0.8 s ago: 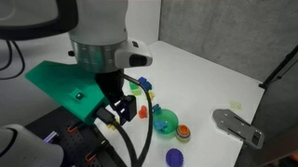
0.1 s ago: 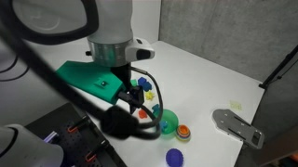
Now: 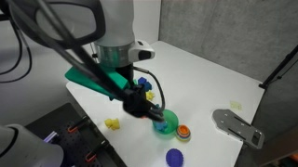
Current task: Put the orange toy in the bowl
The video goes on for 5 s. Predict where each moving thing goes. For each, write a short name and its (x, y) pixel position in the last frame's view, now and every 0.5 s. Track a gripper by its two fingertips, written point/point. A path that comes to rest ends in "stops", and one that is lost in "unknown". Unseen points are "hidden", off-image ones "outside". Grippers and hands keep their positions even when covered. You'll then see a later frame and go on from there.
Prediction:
orange toy: (143, 112) (143, 112) (143, 112) (143, 112) (143, 112) (143, 112) (145, 112) (155, 112) (164, 112) (168, 119) (168, 125)
gripper: (134, 110)/(113, 100) (140, 105)/(123, 98) (146, 105)/(132, 97) (149, 106)/(137, 99) (148, 113)/(137, 106) (147, 112)/(138, 107) (146, 110)/(142, 107) (153, 99)/(149, 97) (167, 101)/(163, 98) (175, 110)/(163, 102) (172, 105)/(158, 95)

